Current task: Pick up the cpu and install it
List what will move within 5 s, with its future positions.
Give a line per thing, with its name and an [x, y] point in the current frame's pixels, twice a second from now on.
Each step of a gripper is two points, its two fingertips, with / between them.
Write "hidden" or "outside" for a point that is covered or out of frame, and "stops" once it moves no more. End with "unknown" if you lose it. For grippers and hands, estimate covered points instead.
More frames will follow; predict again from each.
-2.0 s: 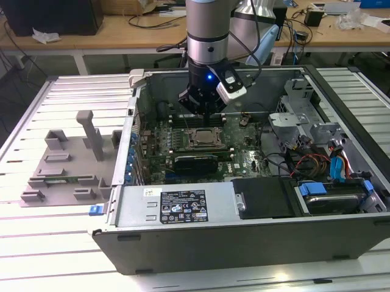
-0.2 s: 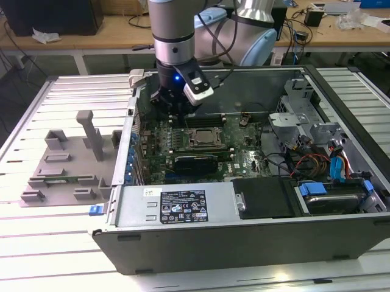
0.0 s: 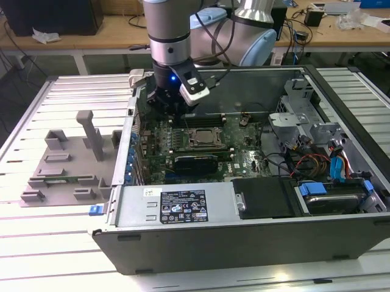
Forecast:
metal CPU socket lever: [186, 122] [186, 122] [186, 122] [186, 122] [186, 122] [186, 122] [191, 122] [197, 123] [200, 123] stops
gripper: [179, 125]/[179, 125] [177, 122]/[176, 122] [176, 118]/[175, 118] [175, 113]/[175, 113] [175, 113]/[175, 113] [179, 113]/[179, 113] [188, 113]/[187, 113] [195, 113]/[195, 113] [196, 113]/[195, 113] [197, 116]/[197, 116] [200, 118]/[200, 118]

